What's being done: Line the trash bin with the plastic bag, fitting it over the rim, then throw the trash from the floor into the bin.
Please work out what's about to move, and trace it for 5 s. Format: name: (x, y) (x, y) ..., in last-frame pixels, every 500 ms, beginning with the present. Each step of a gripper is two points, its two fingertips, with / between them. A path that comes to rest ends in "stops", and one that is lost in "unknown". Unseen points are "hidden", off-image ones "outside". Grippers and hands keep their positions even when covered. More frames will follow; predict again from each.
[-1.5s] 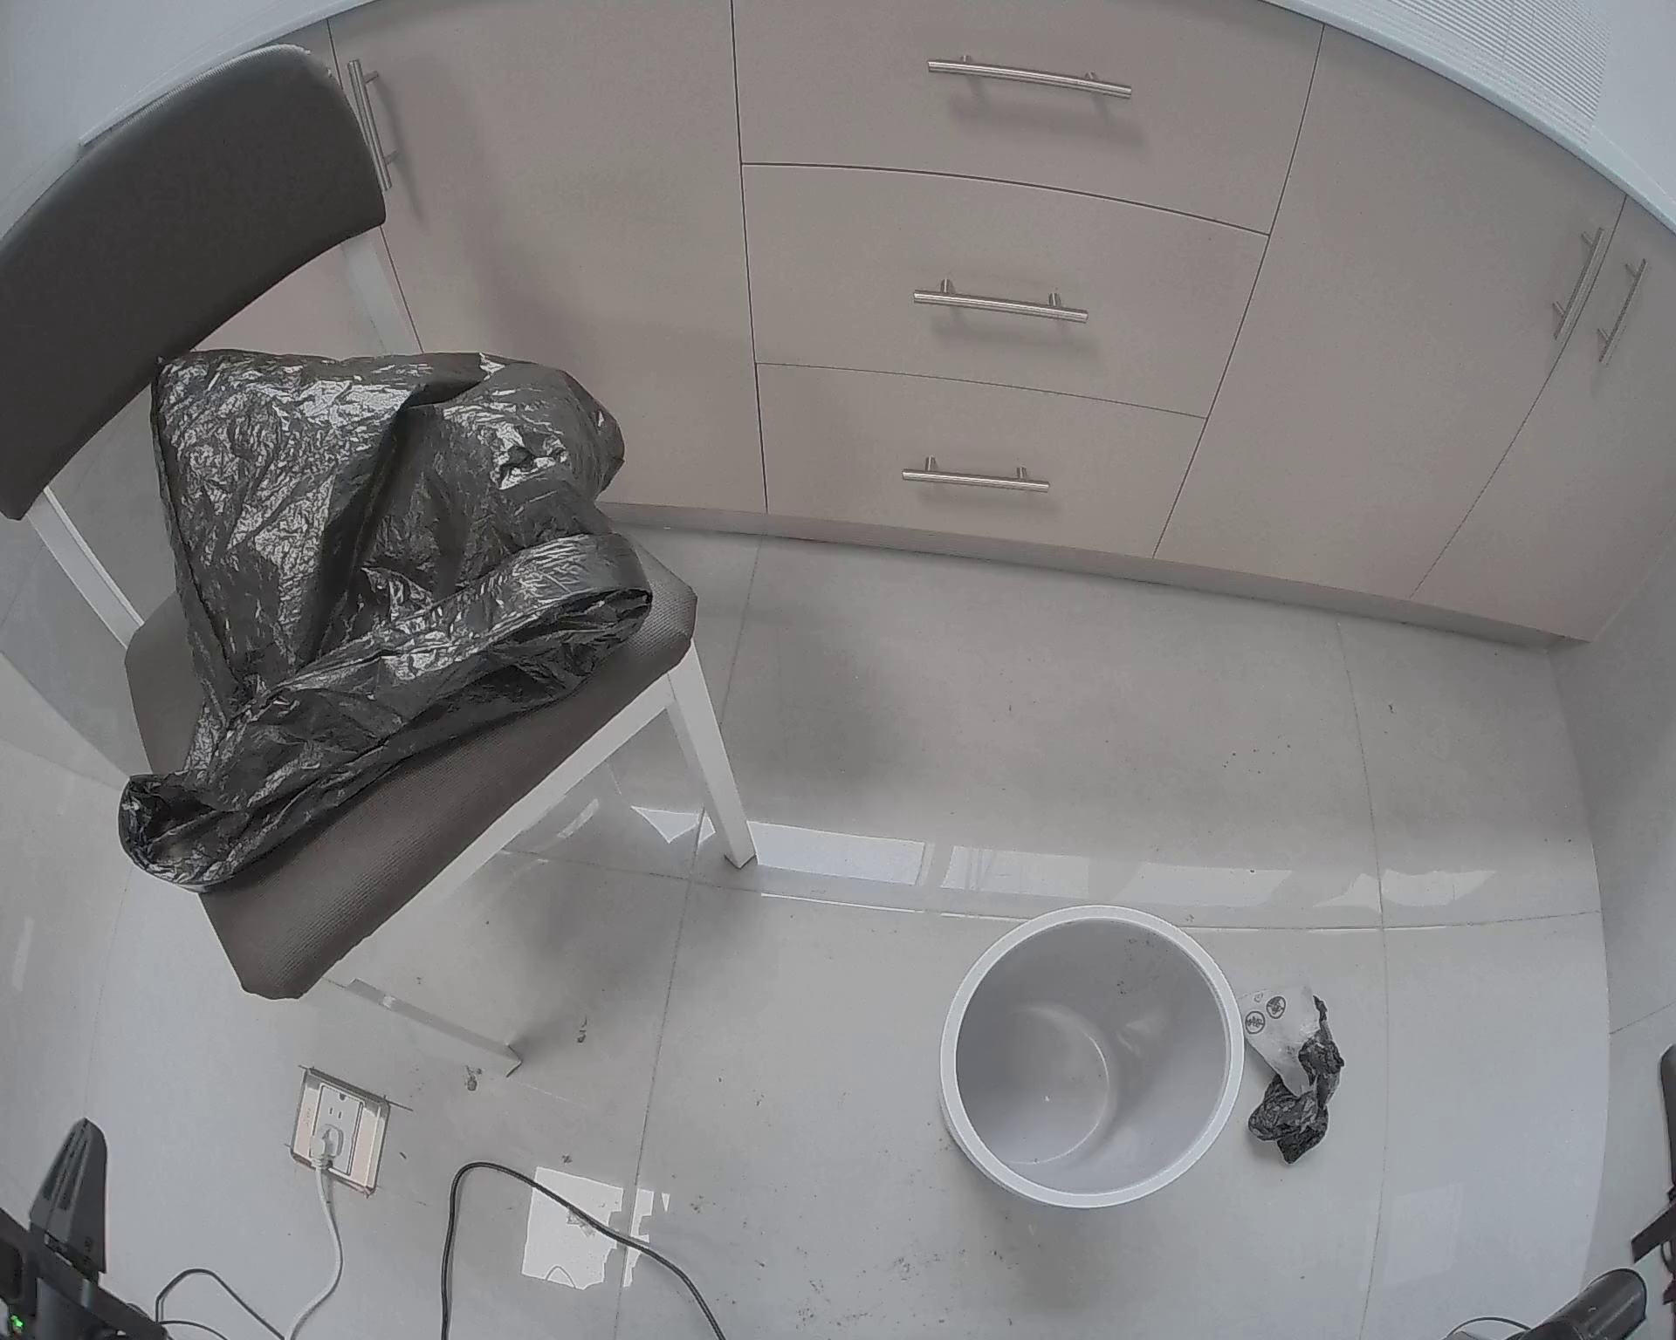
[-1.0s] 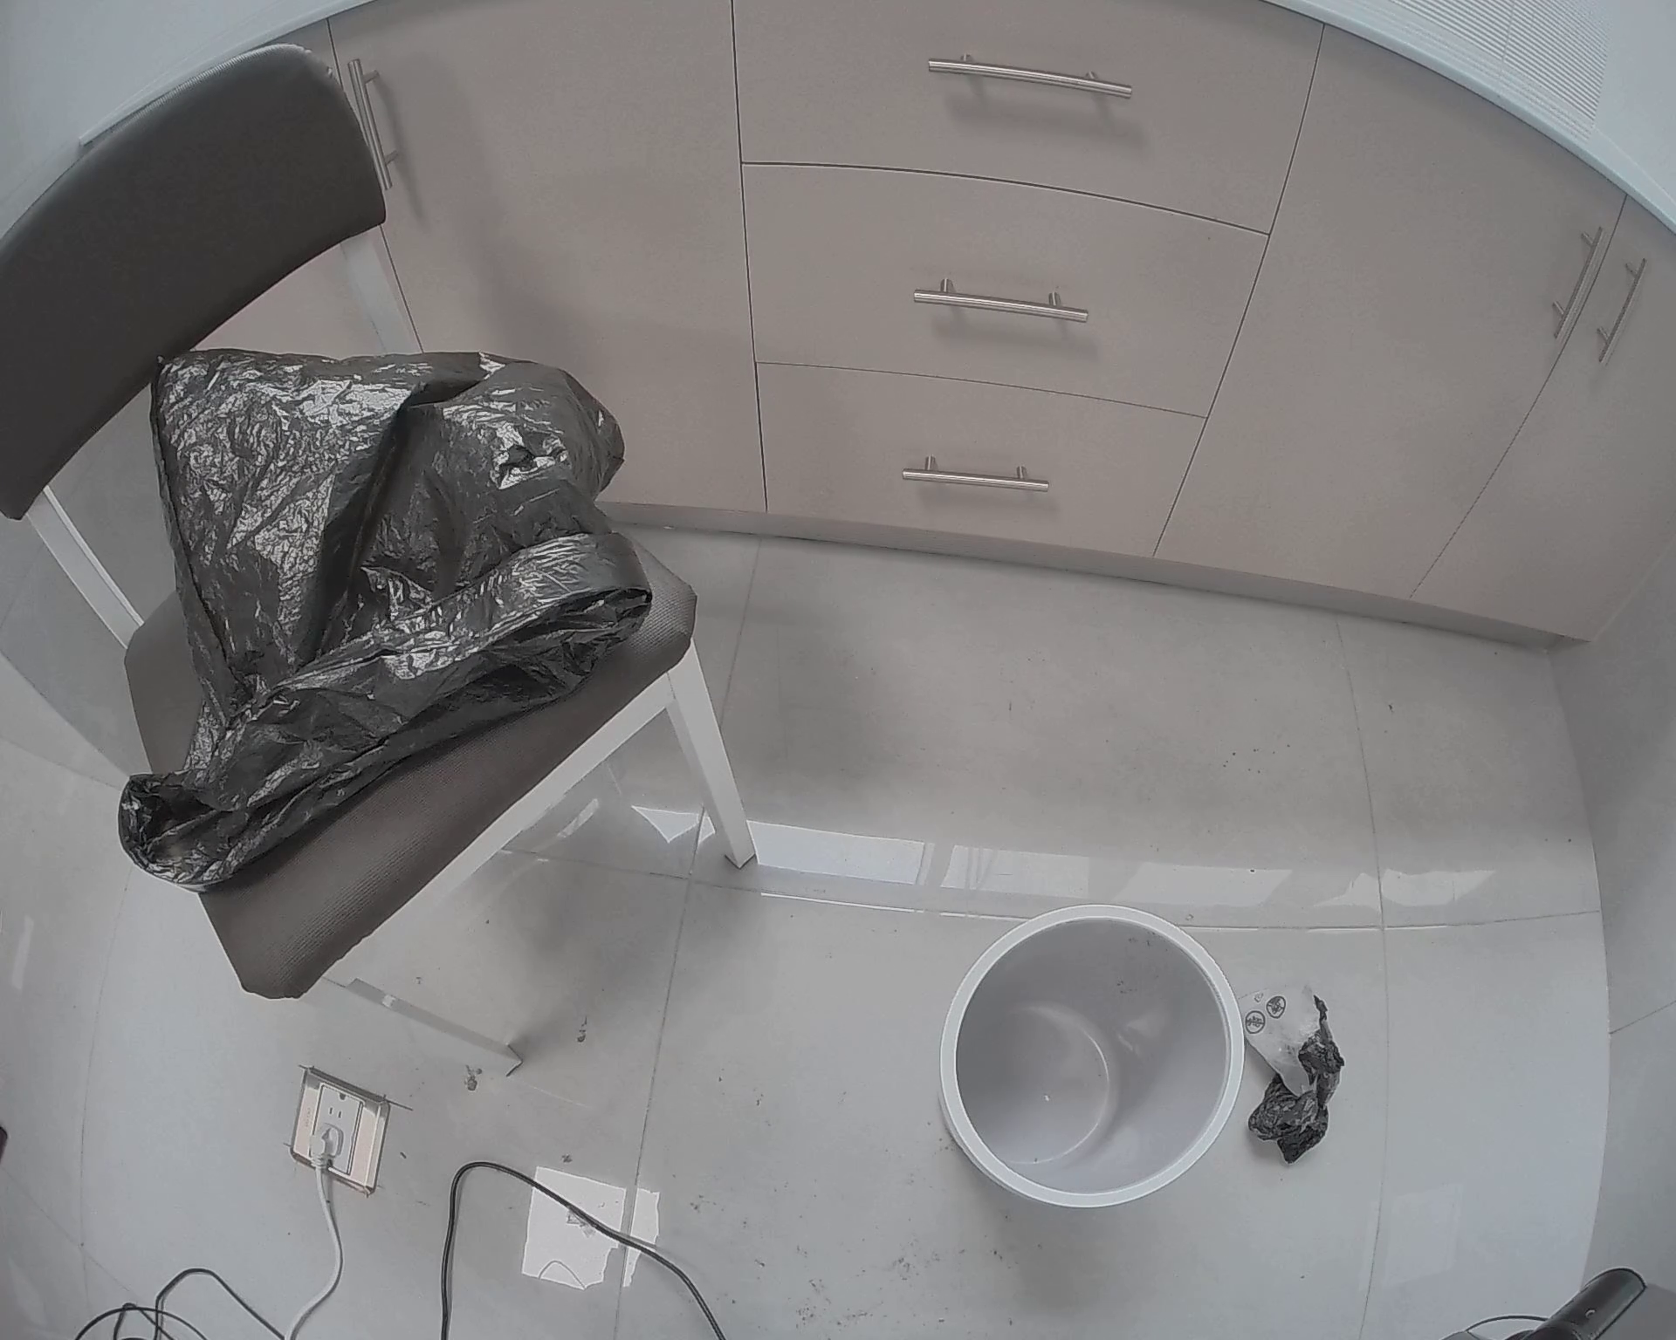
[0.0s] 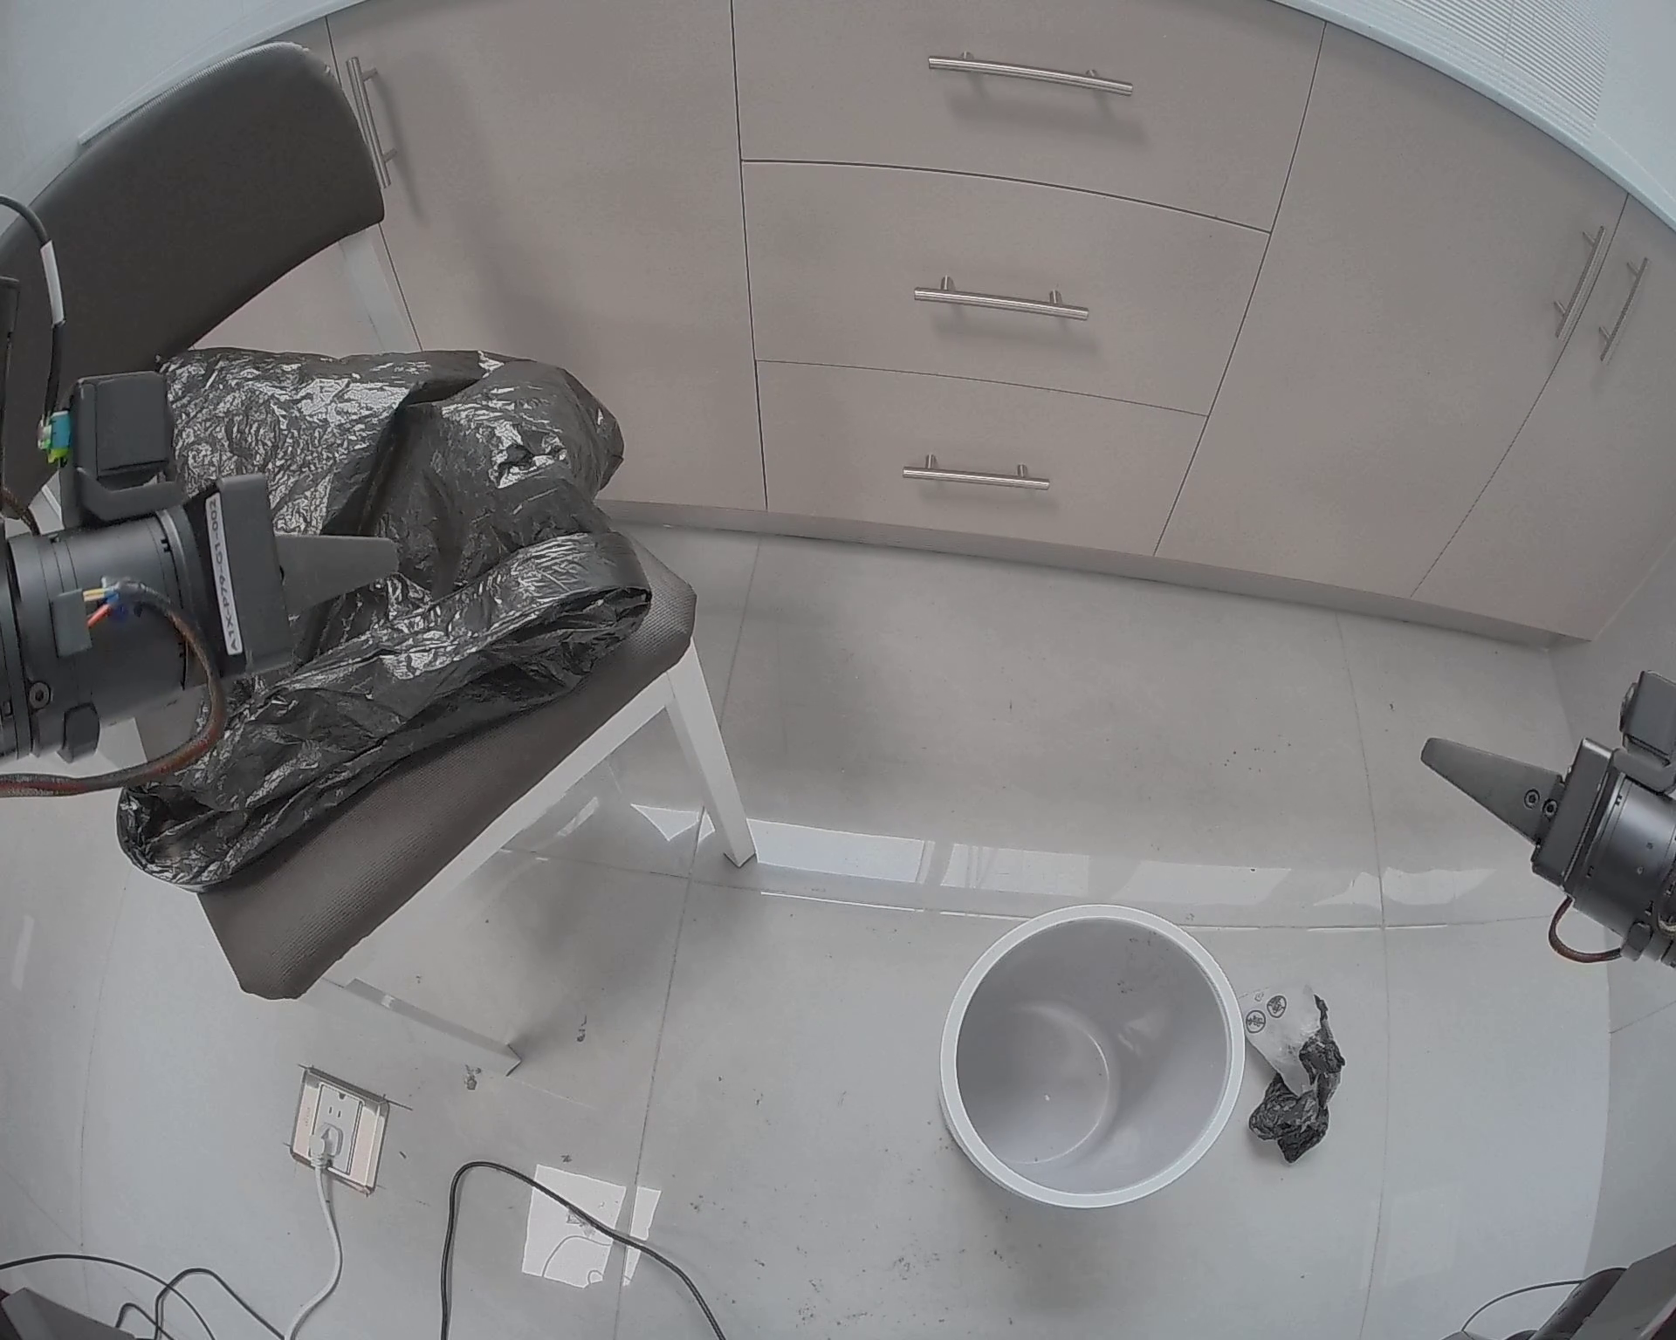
black plastic bag: (374, 591) (374, 591) (374, 591) (374, 591) (374, 591) (374, 591) (374, 591) (374, 591) (374, 586) (374, 578) (573, 559)
robot's left gripper: (384, 554)/(390, 553) (402, 616)/(450, 606) (380, 638)/(535, 647) (401, 599)/(538, 744) (448, 574)/(582, 712) (459, 559)/(595, 675) (460, 515)/(602, 610) (442, 515)/(583, 601) (505, 540)/(512, 544) (498, 508)/(505, 509) (533, 462)/(539, 455)
robot's right gripper: (1433, 742)/(1434, 744) (1421, 762)/(1424, 765) (1399, 736)/(1441, 779) (1400, 729)/(1443, 774) (1406, 717)/(1447, 764) (1411, 712)/(1450, 762) (1412, 707)/(1449, 757) (1410, 711)/(1448, 760) (1412, 712)/(1449, 761) (1410, 717)/(1448, 765) (1385, 751)/(1423, 778)

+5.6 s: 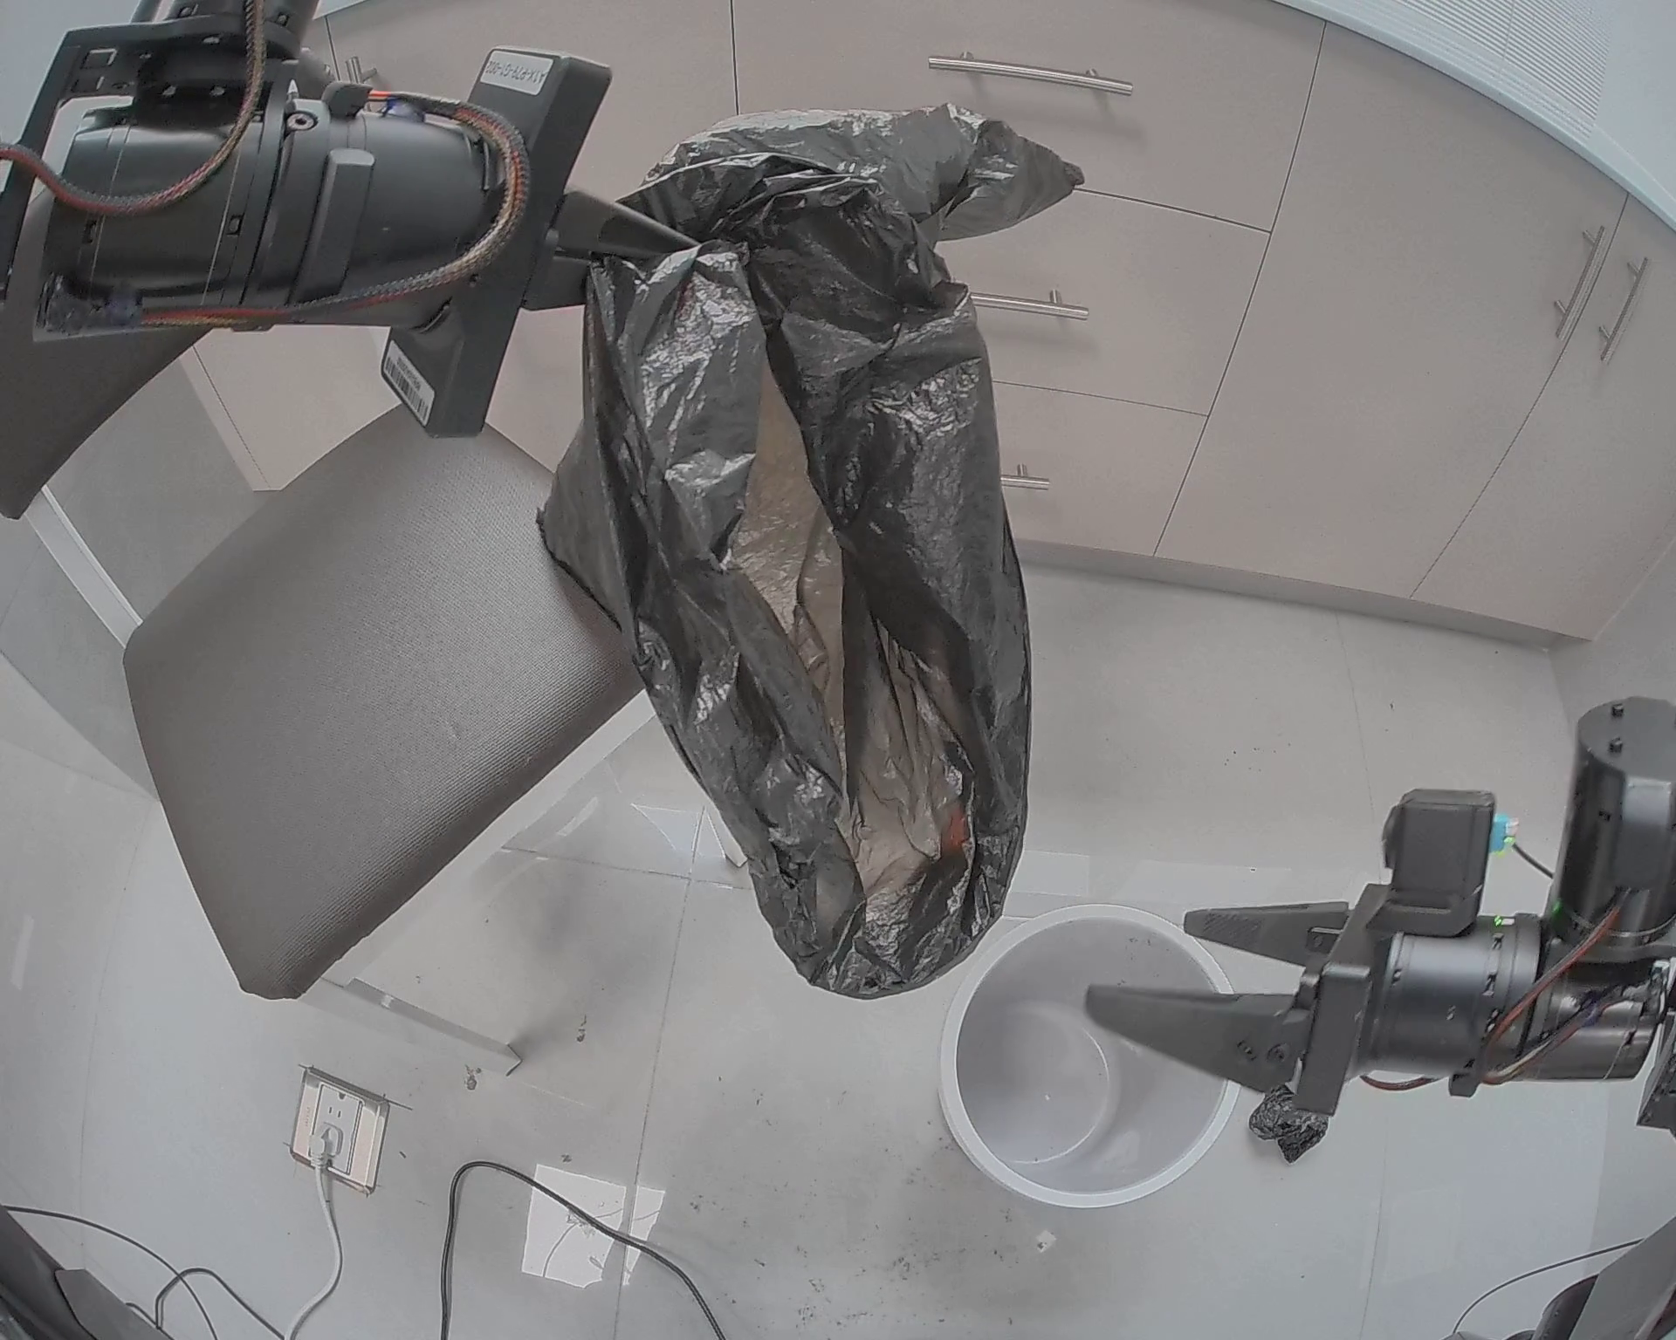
black plastic bag: (812, 537) (780, 513) (804, 531) (846, 531) (992, 612) (1148, 775) (1267, 930) (1228, 974) (1189, 1018) (1148, 1046) (1103, 1050)
robot's left gripper: (699, 270)/(704, 258) (768, 272)/(774, 260) (778, 282)/(784, 270) (827, 341)/(834, 328) (874, 529)/(883, 519) (1002, 708)/(1012, 701) (1070, 823)/(1079, 817) (1119, 861)/(1128, 856) (1076, 934)/(1084, 931) (999, 995)/(1006, 992) (981, 1022)/(987, 1020)
robot's right gripper: (1098, 988)/(1191, 915) (919, 854)/(1054, 797) (772, 776)/(929, 735) (931, 685)/(938, 684) (1193, 645)/(1199, 645) (1447, 723)/(1451, 722) (1536, 829)/(1538, 828) (1539, 892)/(1541, 890) (1409, 1012)/(1413, 1007) (1296, 1078)/(1300, 1074) (1224, 1098)/(1229, 1094)

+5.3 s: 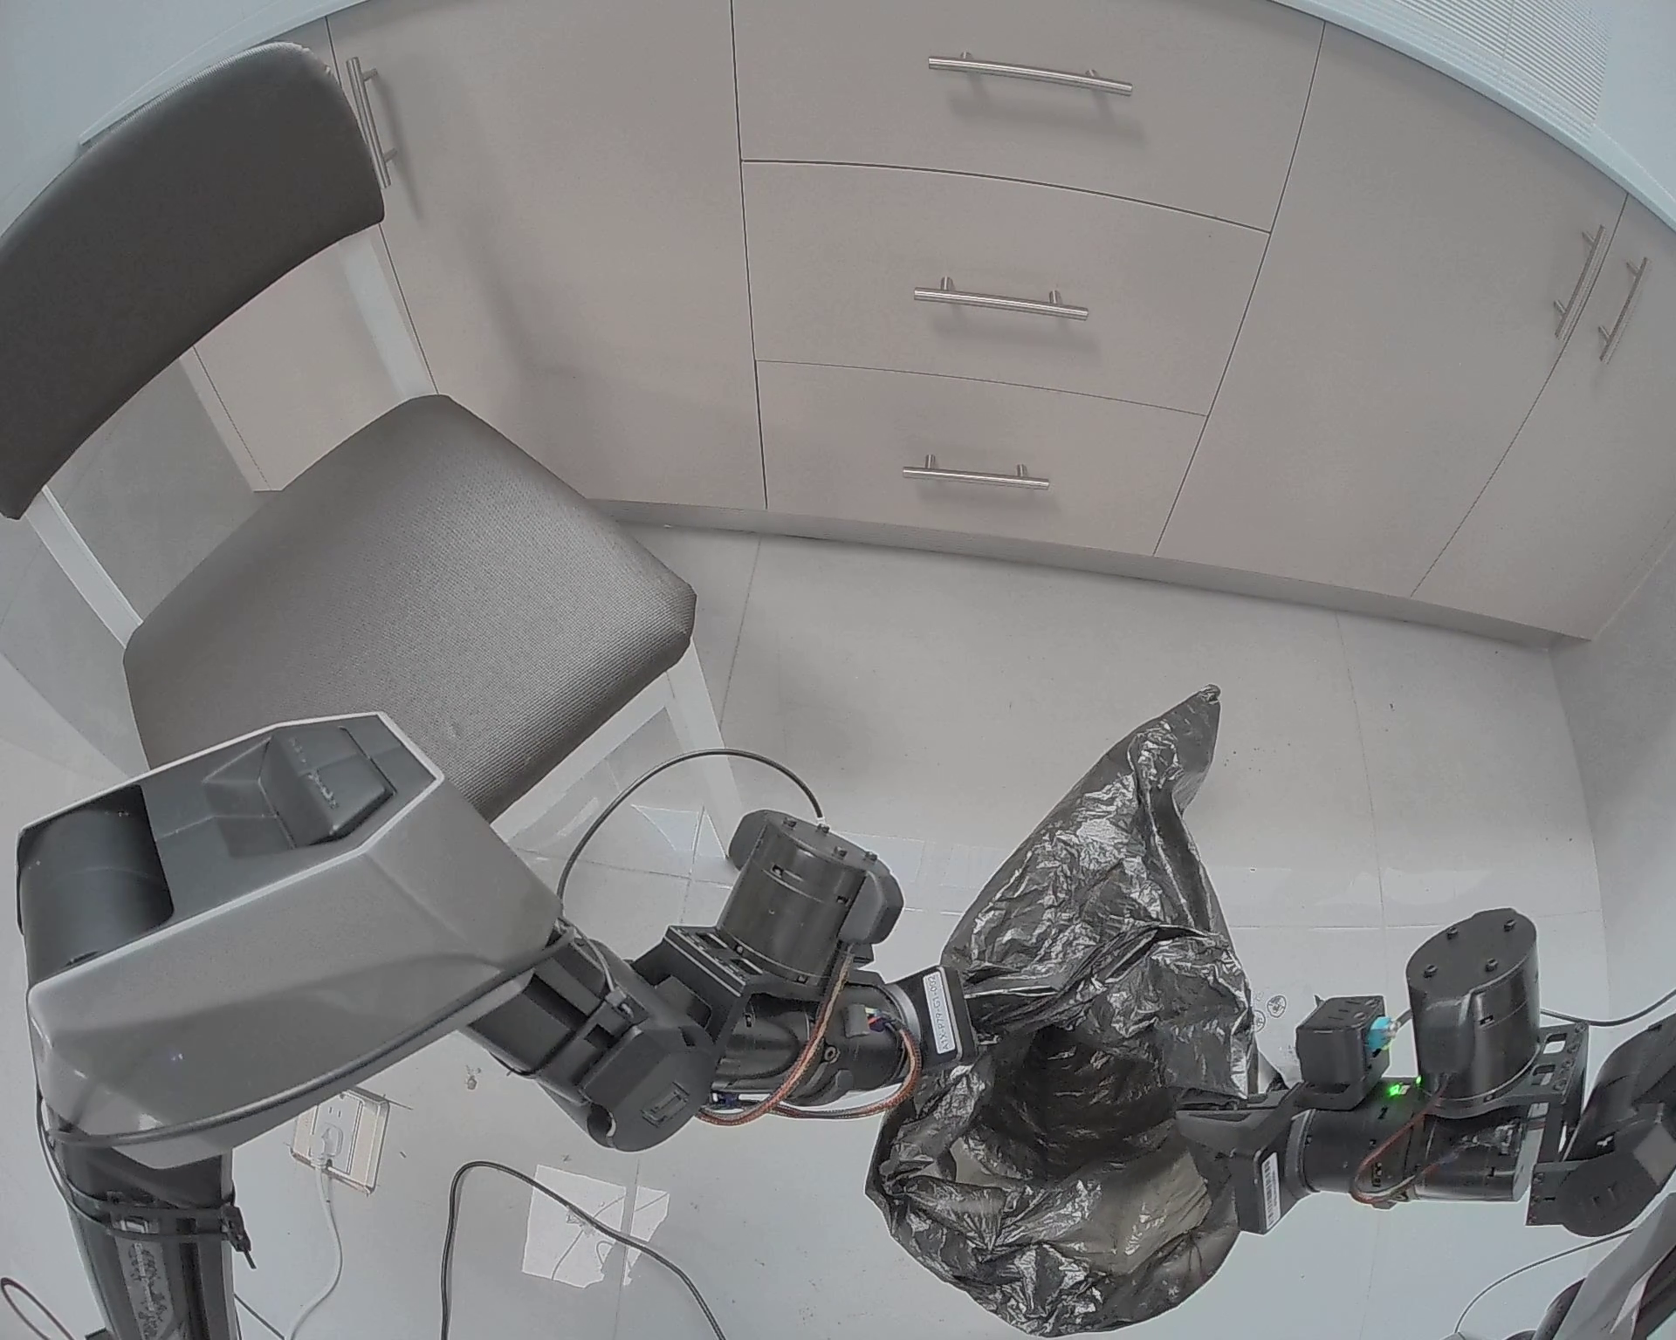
black plastic bag: (1076, 1052) (1071, 1057) (1074, 1054) (1083, 1046) (1084, 1047) (1080, 1055) (1082, 1057) (1063, 1097) (1054, 1123) stops
robot's left gripper: (969, 1040)/(974, 1038) (941, 1066)/(947, 1065) (974, 1105)/(979, 1104) stops
robot's right gripper: (1183, 1110)/(1188, 1106) (1124, 1139)/(1129, 1135) (1171, 1190)/(1175, 1185) (1105, 1131)/(1222, 1045) (1165, 834)/(1282, 837) (1164, 792)/(1271, 818) (1206, 827)/(1211, 828) (1119, 983)/(1123, 984) (1115, 1073)/(1119, 1073) (1078, 1064)/(1151, 1062) (1096, 1009)/(1200, 1019)

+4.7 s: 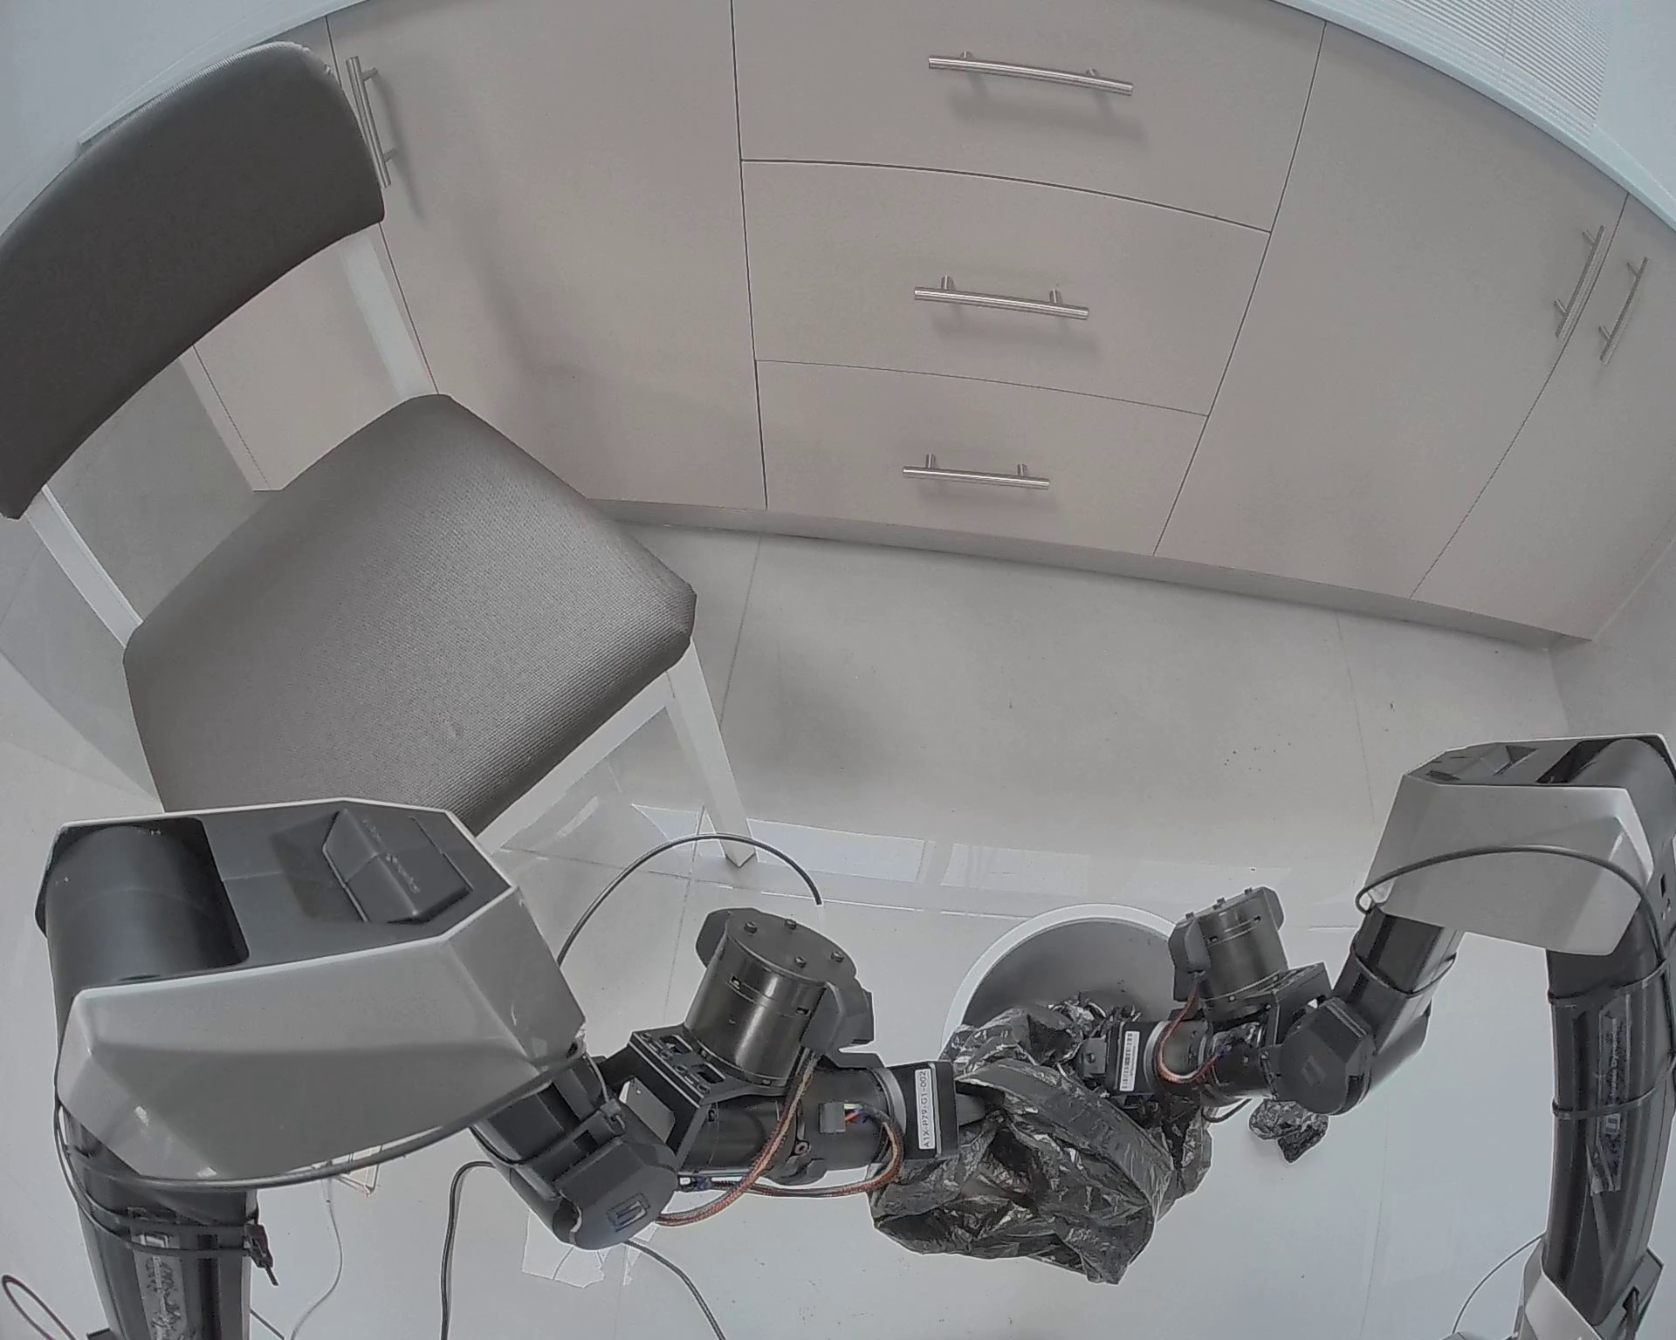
black plastic bag: (1047, 1136) (1050, 1128) (1053, 1120) (1053, 1120) (1053, 1120) (1053, 1121) (1053, 1123) (1061, 1123) (1082, 1112) (1103, 1099) (1105, 1097)
robot's left gripper: (977, 1107)/(983, 1107) (978, 1105)/(984, 1104) (978, 1104)/(984, 1103) (978, 1104)/(984, 1103) (978, 1104)/(983, 1104) (978, 1104)/(984, 1104) (978, 1104)/(983, 1103) (968, 1056)/(974, 1055) (976, 990)/(983, 989) (984, 999)/(990, 997) (943, 1026)/(949, 1026)
robot's right gripper: (1069, 1053)/(1173, 1053) (1132, 1005)/(1237, 1017) (1155, 1141)/(1266, 1120) (1119, 1226)/(1240, 1186) (1106, 1214)/(1225, 1180) (1128, 1192)/(1243, 1165) (1182, 1148)/(1188, 1147) (1207, 1084)/(1212, 1083) (1257, 999)/(1261, 999) (1267, 971)/(1271, 972) (1267, 953)/(1272, 954)

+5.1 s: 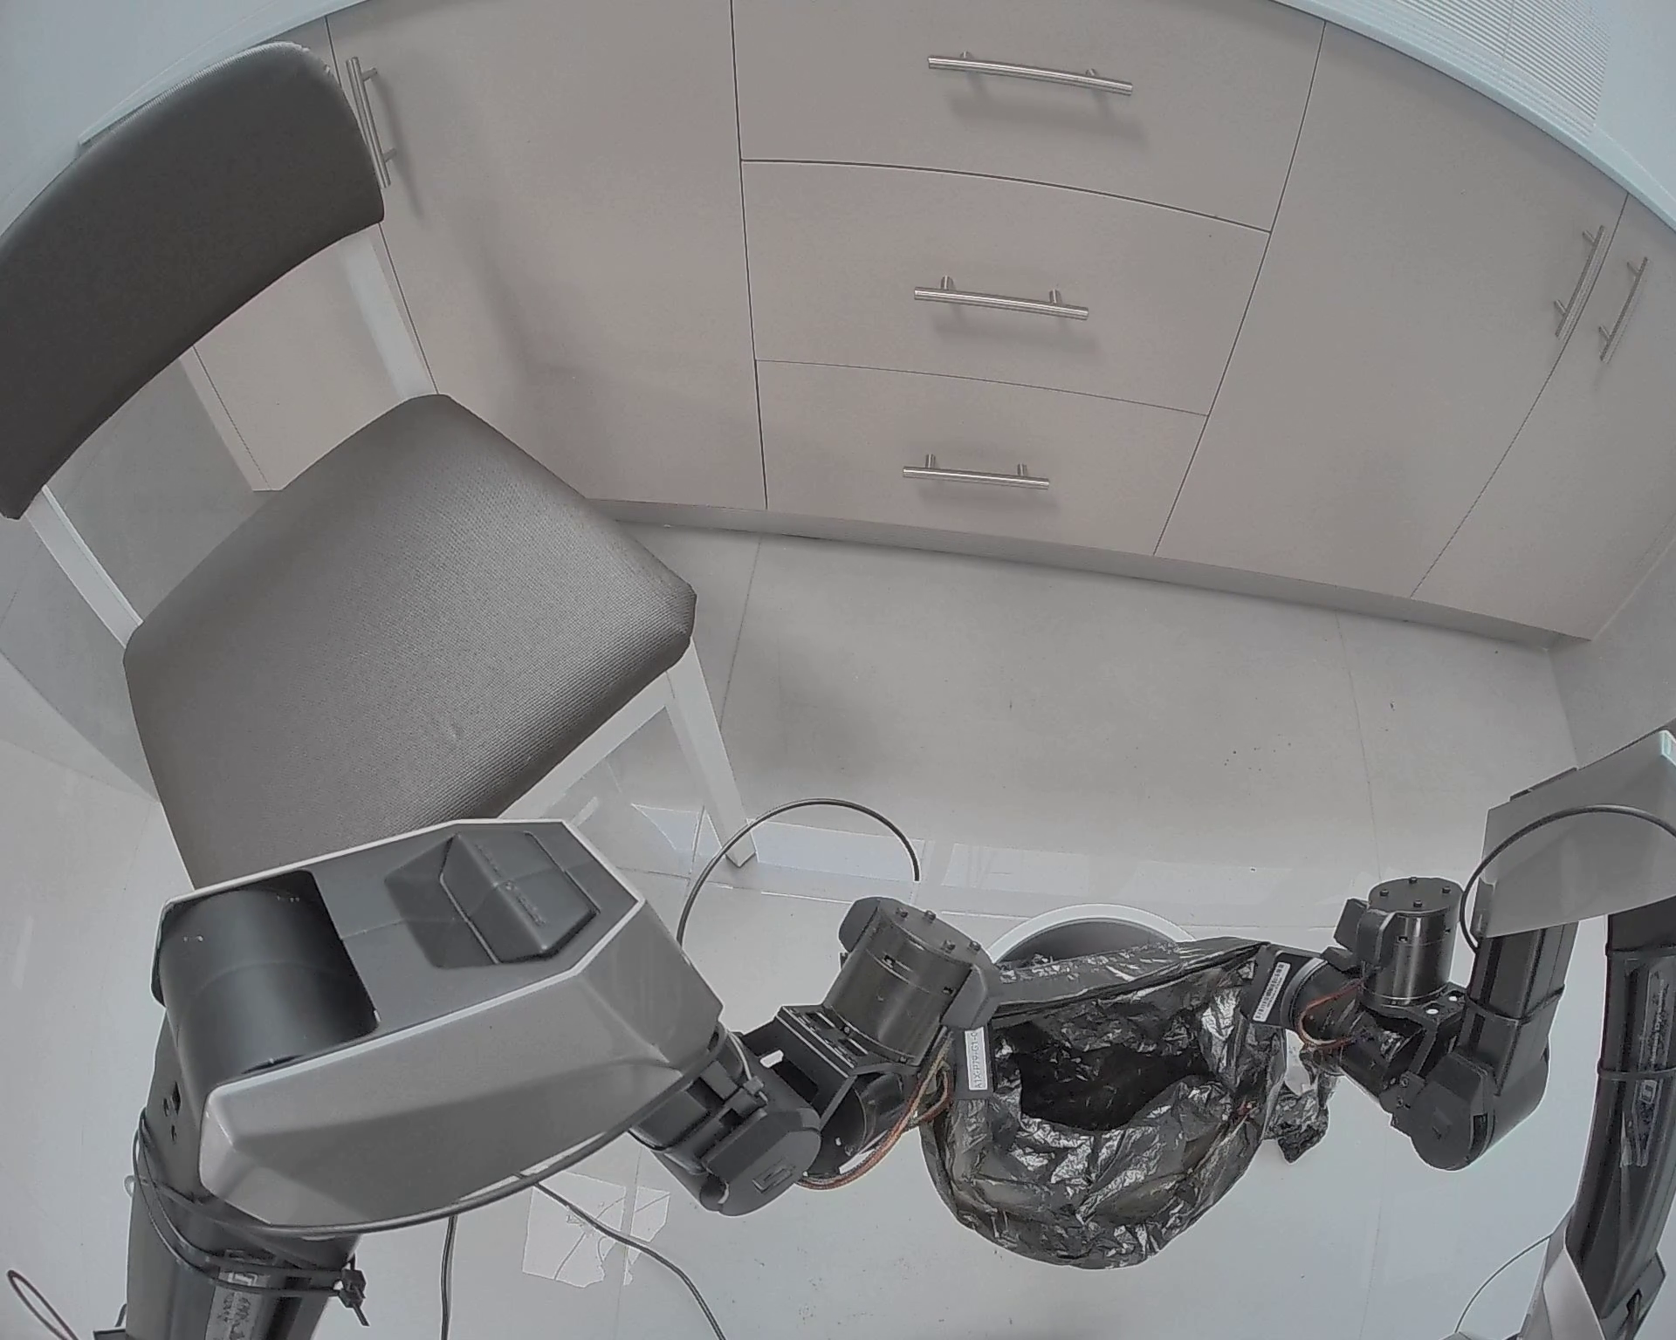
robot's left gripper: (940, 1032)/(946, 1031) (954, 1026)/(960, 1026) (921, 990)/(926, 989) (922, 962)/(928, 961) (932, 970)/(938, 969) (863, 988)/(995, 969) (852, 965)/(984, 955) (824, 959)/(951, 942) (836, 999)/(963, 982) (855, 982)/(984, 952) (862, 974)/(991, 942)
robot's right gripper: (1268, 951)/(1272, 951) (1265, 944)/(1269, 945) (1252, 928)/(1256, 930) (1226, 892)/(1231, 893) (1180, 884)/(1271, 909) (1179, 881)/(1271, 907) (1179, 876)/(1271, 903) (1179, 875)/(1272, 902) (1163, 904)/(1258, 921) (1137, 997)/(1243, 969) (1154, 1008)/(1257, 982)

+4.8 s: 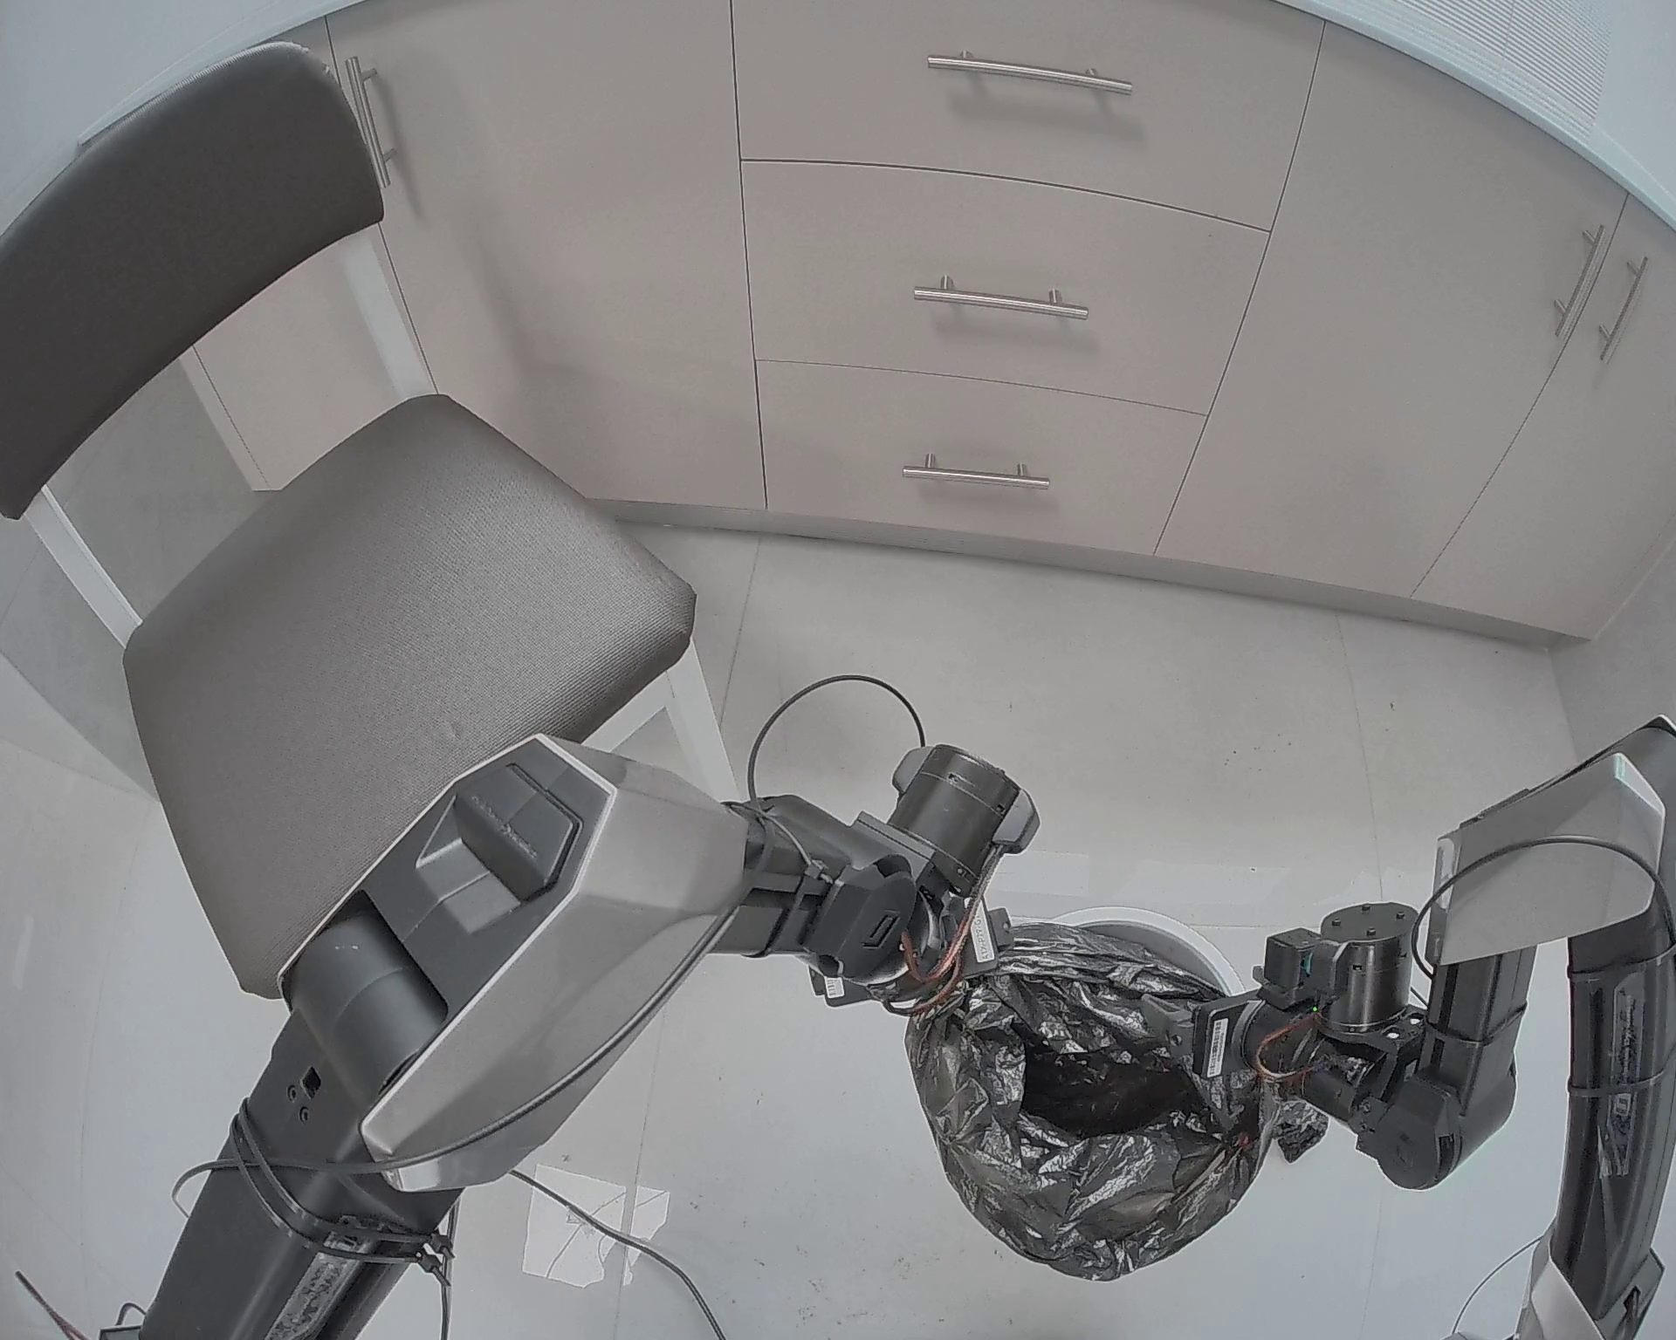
robot's left gripper: (859, 976)/(989, 945) (861, 974)/(991, 942) (865, 977)/(995, 945) (867, 980)/(998, 949) (867, 982)/(998, 950) (887, 993)/(1016, 945) (892, 988)/(1018, 935) (890, 994)/(1017, 942) (904, 1035)/(1037, 991) (937, 1130)/(1090, 1107) (916, 1148)/(1063, 1140)
robot's right gripper: (1152, 1000)/(1257, 972) (1162, 997)/(1266, 978) (1173, 939)/(1275, 940) (1190, 889)/(1288, 906) (1194, 911)/(1289, 927) (1186, 935)/(1276, 944) (1228, 1046)/(1321, 1056) (1273, 1087)/(1364, 1103) (1272, 1097)/(1359, 1115) (1240, 1068)/(1312, 1103) (1258, 1051)/(1327, 1090)

